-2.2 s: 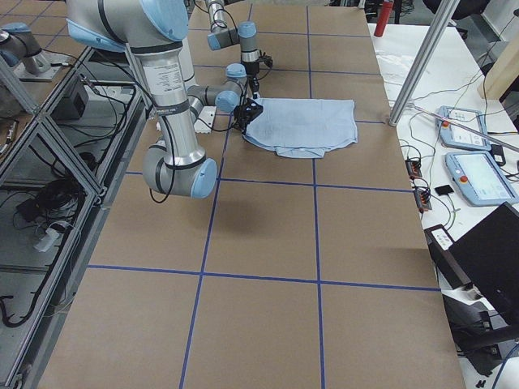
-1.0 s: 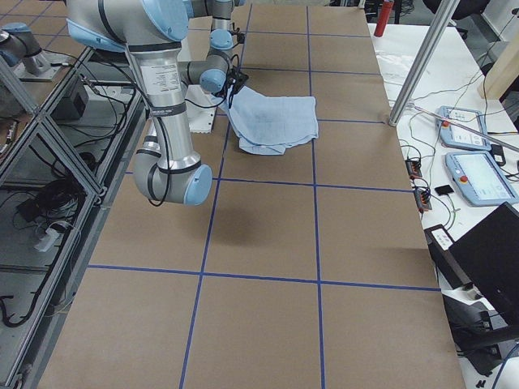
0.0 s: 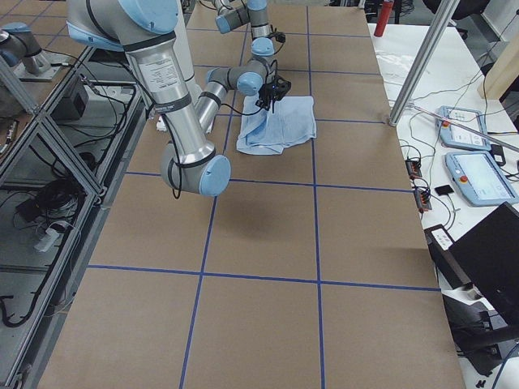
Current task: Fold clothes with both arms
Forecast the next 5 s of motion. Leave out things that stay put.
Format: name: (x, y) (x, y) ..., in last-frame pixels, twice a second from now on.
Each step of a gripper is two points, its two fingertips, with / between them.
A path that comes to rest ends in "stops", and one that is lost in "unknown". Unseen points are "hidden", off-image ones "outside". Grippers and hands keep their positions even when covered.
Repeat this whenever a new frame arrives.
light blue shirt: (277, 124) (280, 122) (284, 120) stops
robot's left gripper: (267, 79)/(267, 80) (285, 88)/(285, 88) (295, 89)/(295, 89) (302, 91)/(302, 91) (303, 91)/(303, 91) (303, 91)/(304, 92) (304, 84)/(310, 87) (301, 71)/(308, 74) (298, 55)/(302, 60) (305, 31)/(305, 38) (307, 10)/(303, 18)
robot's right gripper: (267, 110)/(267, 110) (289, 114)/(289, 114) (300, 115)/(300, 115) (304, 117)/(304, 117) (307, 119)/(307, 119) (312, 116)/(308, 121) (319, 110)/(309, 123) (323, 111)/(315, 124) (332, 127)/(328, 142) (345, 164)/(347, 183) (336, 201)/(341, 224)

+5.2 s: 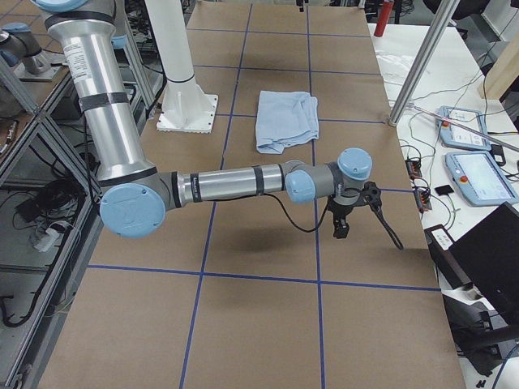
robot's left gripper: (306, 5)/(301, 13) (303, 3)/(298, 11) (299, 3)/(295, 11) outside/(294, 6) outside stops
robot's right gripper: (330, 211)/(336, 235) (316, 225)/(320, 251) (309, 235)/(311, 261) (312, 233)/(311, 260) (309, 233)/(308, 260) (306, 237)/(303, 265) (295, 248)/(292, 276) stops

